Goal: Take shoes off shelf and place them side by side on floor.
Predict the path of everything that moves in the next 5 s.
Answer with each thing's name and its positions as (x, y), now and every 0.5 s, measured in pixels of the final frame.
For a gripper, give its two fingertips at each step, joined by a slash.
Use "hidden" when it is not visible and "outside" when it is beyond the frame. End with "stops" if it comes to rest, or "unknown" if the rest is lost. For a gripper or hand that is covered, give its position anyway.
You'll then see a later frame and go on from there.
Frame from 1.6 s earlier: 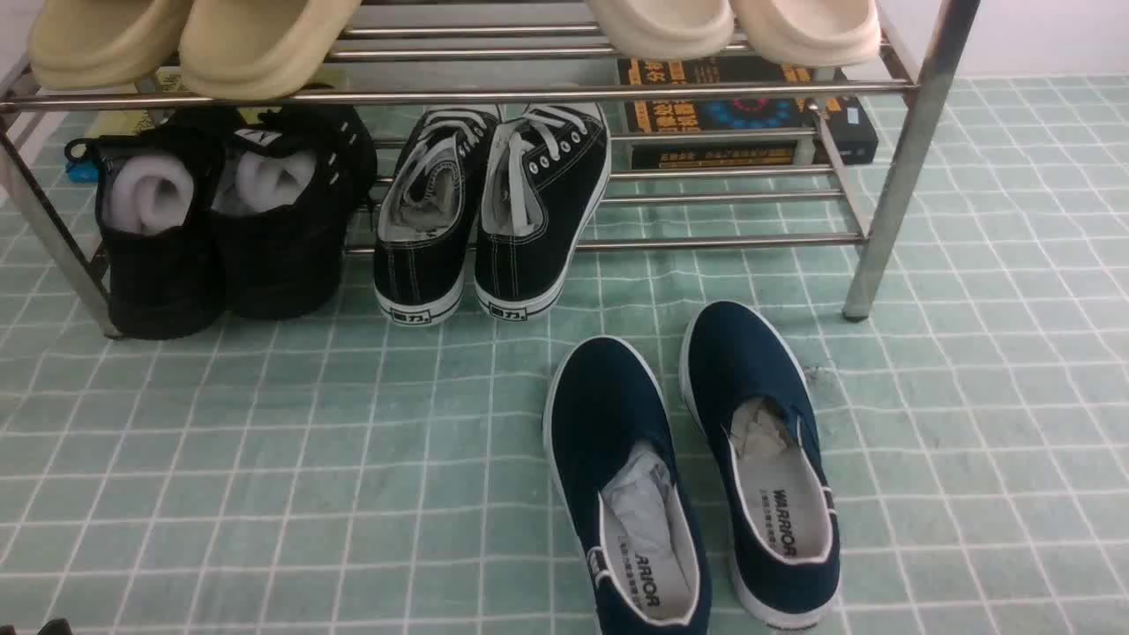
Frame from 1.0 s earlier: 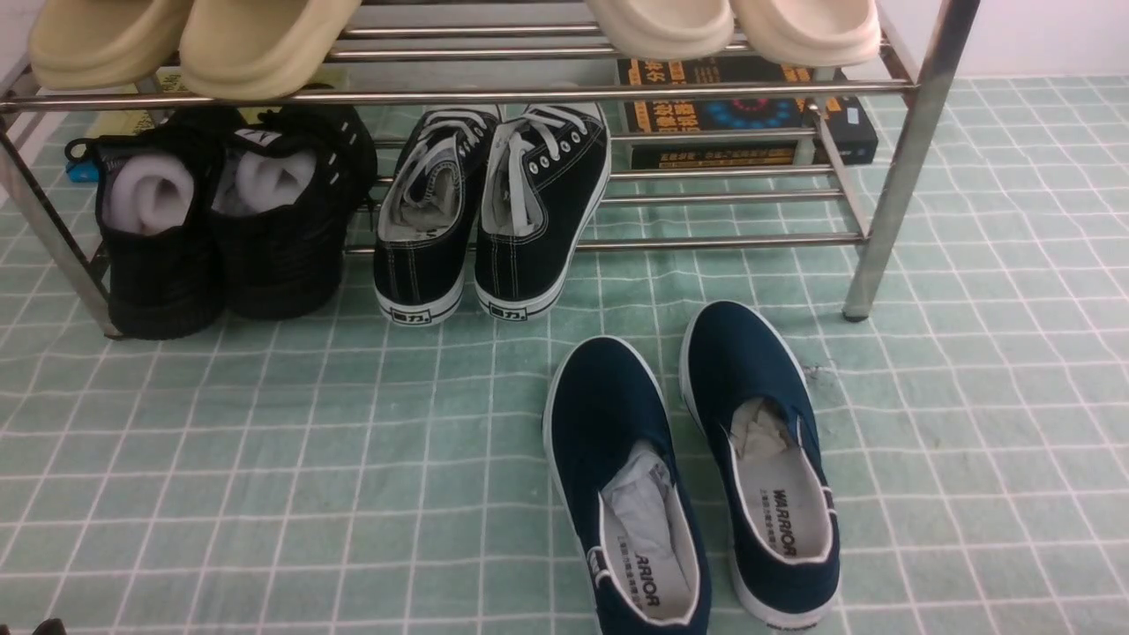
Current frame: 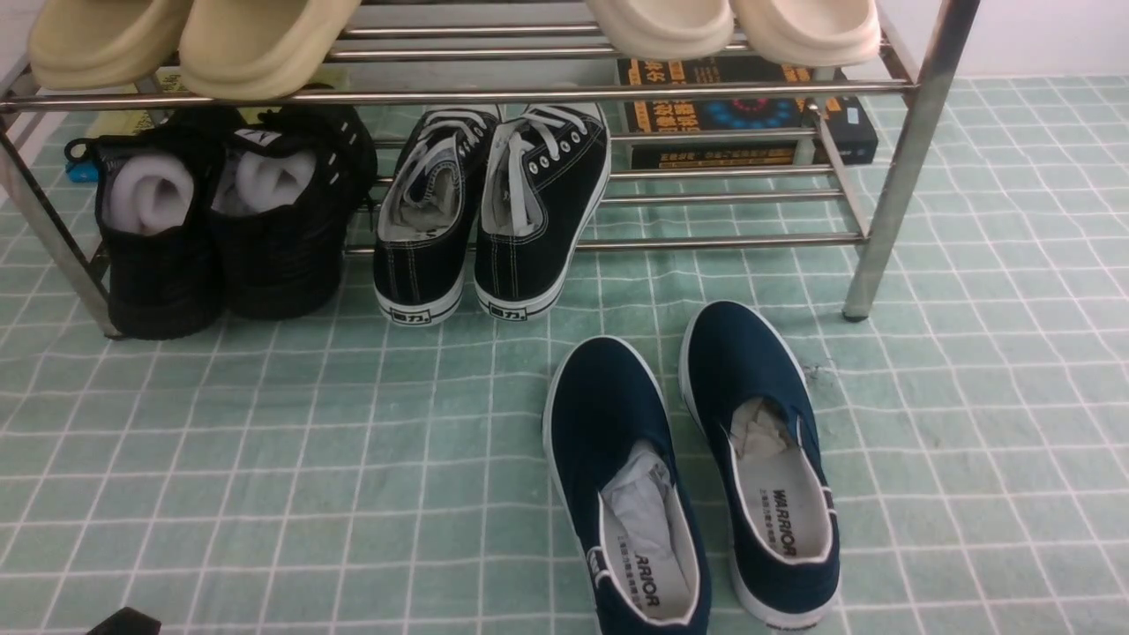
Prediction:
black knit sneaker: (164, 222) (164, 222) (164, 222) (164, 222) (164, 222) (164, 222) (164, 222) (157, 223) (91, 240) (37, 326) (56, 416)
robot's left gripper: outside/(122, 633) outside/(78, 628) outside outside outside (20, 238)/(81, 205) (85, 238)/(125, 207) (119, 241)/(121, 240) (3, 214)/(6, 212) outside outside

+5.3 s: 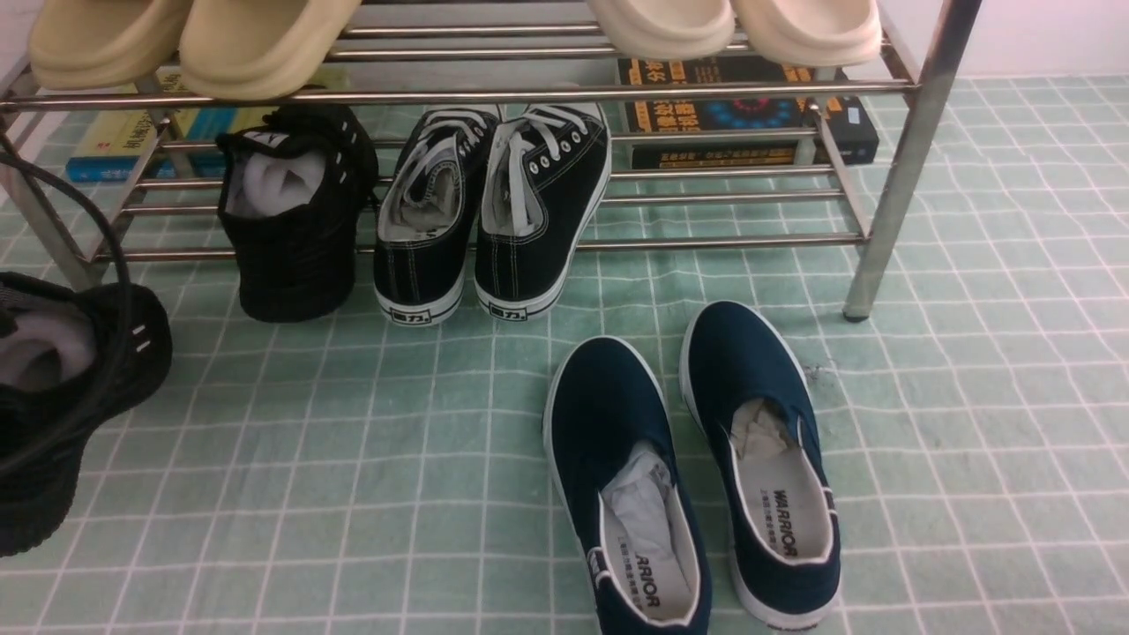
black knit sneaker: (56, 406) (64, 469) (74, 504) stops
black knit sneaker: (296, 212) (296, 212) (296, 212) (296, 212) (296, 212) (296, 212) (296, 212) (293, 215) (260, 233) (206, 294) (168, 395)
robot's left gripper: outside outside outside (65, 398)/(65, 398) (161, 317)/(191, 308) (186, 220)/(240, 198) (208, 235)/(258, 215) (227, 232)/(236, 229) (202, 229)/(204, 229) (109, 194)/(111, 194) (26, 297)/(29, 296)

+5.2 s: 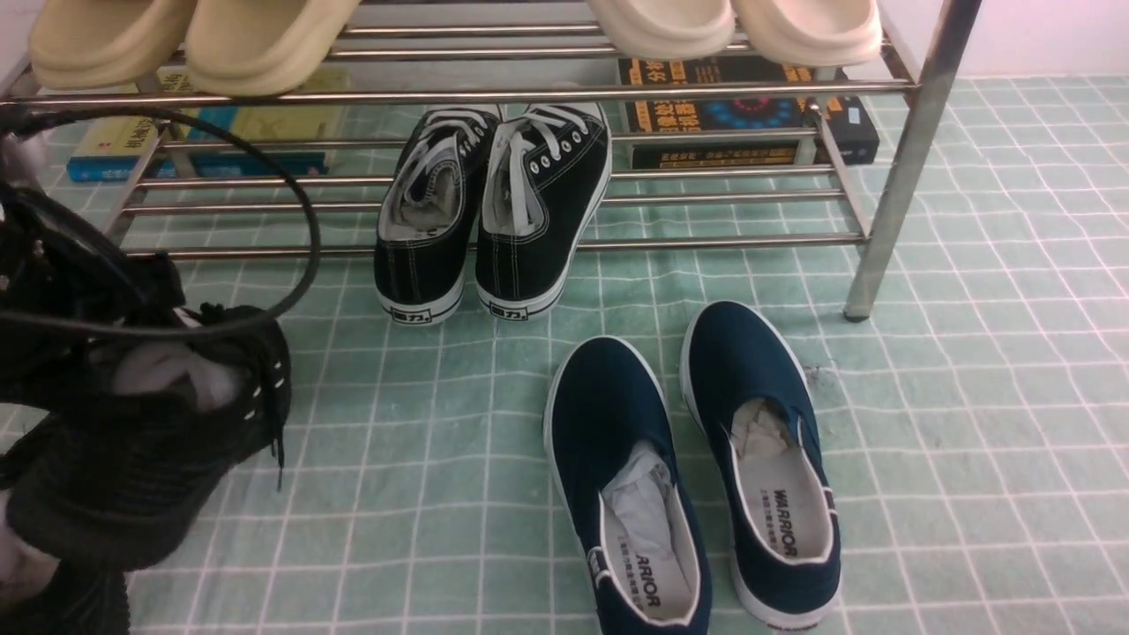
black knit sneaker: (153, 436) (224, 439) (242, 460) (247, 471) (251, 480) stops
robot's left gripper: (71, 387)/(74, 386) (158, 426)/(160, 425) (165, 471)/(171, 468) (101, 427)/(153, 414) outside (37, 502)/(37, 502) (45, 499)/(48, 499) (60, 523)/(67, 524) (60, 610)/(70, 611) outside outside

